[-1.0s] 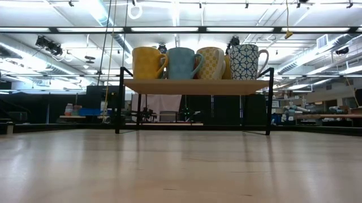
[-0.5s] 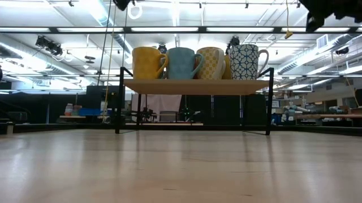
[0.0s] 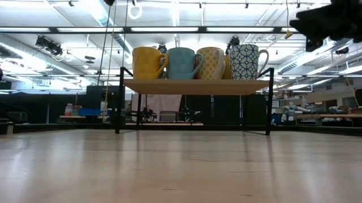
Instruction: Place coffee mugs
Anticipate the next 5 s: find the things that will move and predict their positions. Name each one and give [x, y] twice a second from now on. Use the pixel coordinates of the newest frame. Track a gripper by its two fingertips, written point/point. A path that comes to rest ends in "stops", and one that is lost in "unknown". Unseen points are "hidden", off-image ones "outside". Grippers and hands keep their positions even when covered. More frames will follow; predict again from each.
robot's left gripper: outside outside [120, 27]/[116, 20] [110, 37]/[106, 32] [106, 54]/[102, 48] [106, 64]/[103, 59] [103, 78]/[101, 74] [104, 74]/[102, 69] [105, 73]/[102, 69] [103, 68]/[99, 63] [99, 57]/[94, 51]
robot's right gripper: [295, 16]/[290, 22] [293, 33]/[287, 38] stops

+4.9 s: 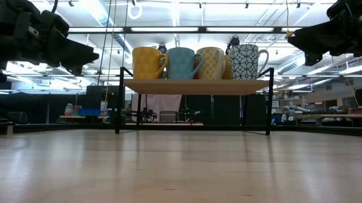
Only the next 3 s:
robot's left gripper: [99, 57]/[94, 51] [100, 64]/[95, 60] [99, 56]/[95, 52] [98, 55]/[94, 50] [96, 53]/[91, 48] stops

